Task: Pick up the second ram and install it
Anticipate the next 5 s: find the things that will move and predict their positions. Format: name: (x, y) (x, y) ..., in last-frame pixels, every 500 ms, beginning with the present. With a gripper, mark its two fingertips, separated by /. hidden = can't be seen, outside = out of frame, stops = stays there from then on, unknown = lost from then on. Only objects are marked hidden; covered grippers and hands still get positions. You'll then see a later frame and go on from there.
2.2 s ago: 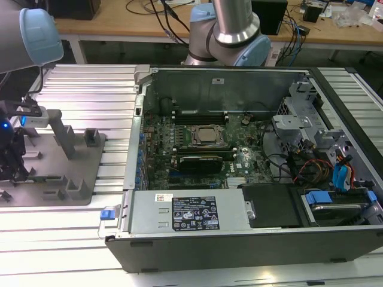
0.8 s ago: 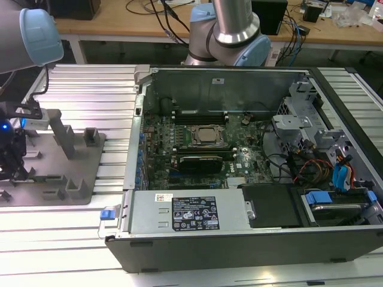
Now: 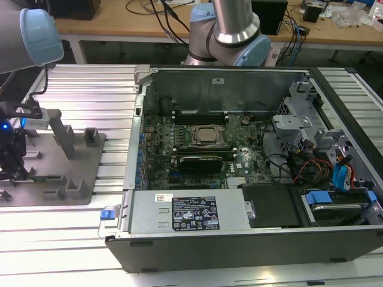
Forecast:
green RAM stick: (28, 179) (28, 178) (28, 178) (28, 178) (26, 176) (23, 172) (19, 165) (17, 156) (16, 148) (14, 139) (13, 131)
gripper: (23, 184)/(23, 184) (22, 183)/(22, 183) (22, 183)/(22, 183) (22, 183)/(22, 183) (21, 182)/(21, 182) (17, 177)/(17, 177) (11, 169)/(11, 169) (6, 163)/(6, 163) outside outside outside

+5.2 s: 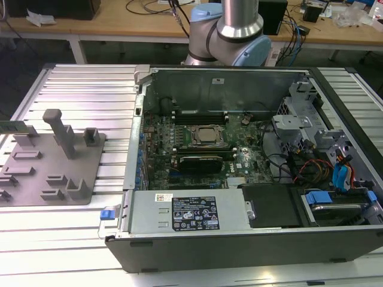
green RAM stick: (13, 127) (11, 122) (10, 117) (8, 112) (7, 106) (7, 106) (9, 106) (11, 106) (14, 106) (17, 106) (20, 106)

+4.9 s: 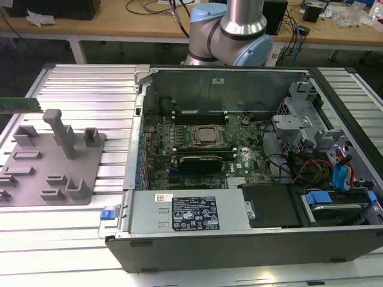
green RAM stick: (20, 106) (23, 106) (26, 106) (29, 106) (31, 106) (34, 106) (44, 106) (55, 106) (66, 106) (76, 106) (92, 106)
gripper: outside outside (5, 110)/(5, 110) (12, 110)/(12, 110) (20, 110)/(20, 110) (31, 110)/(31, 110) (41, 110)/(41, 110) (51, 110)/(51, 110) (65, 110)/(65, 110) (75, 110)/(75, 110) (93, 110)/(93, 110)

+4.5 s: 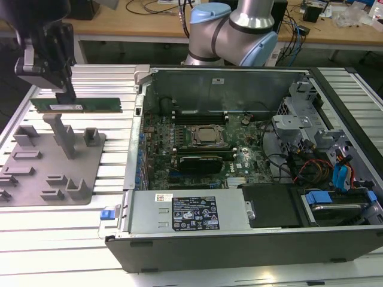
green RAM stick: (76, 106) (92, 106) (108, 106) (123, 106) (143, 106) (162, 106) (184, 107) (194, 108) (197, 107) (200, 107) (202, 107)
gripper: (75, 110)/(75, 110) (93, 110)/(93, 110) (104, 110)/(104, 110) (121, 110)/(121, 110) (137, 110)/(137, 110) (155, 110)/(155, 110) (175, 111)/(175, 111) (195, 112)/(195, 112) (196, 111)/(196, 111) (196, 107)/(196, 107) (196, 110)/(196, 110)

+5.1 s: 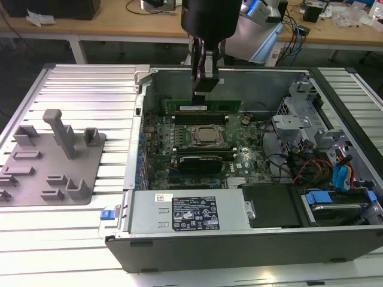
green RAM stick: (203, 107) (204, 110) (205, 113) (207, 116) (207, 121) (207, 125) (207, 129) (206, 132) (206, 134) (205, 135) (205, 137)
gripper: (196, 110)/(196, 110) (197, 114)/(197, 114) (198, 116)/(198, 116) (200, 119)/(200, 119) (200, 124)/(200, 124) (200, 129)/(200, 129) (200, 133)/(200, 133) (199, 137)/(199, 137) (200, 138)/(200, 138) stops

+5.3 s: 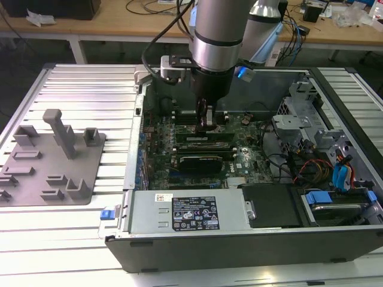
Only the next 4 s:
green RAM stick: (205, 138) (206, 140) (207, 141) (207, 141) (206, 142) (206, 144) stops

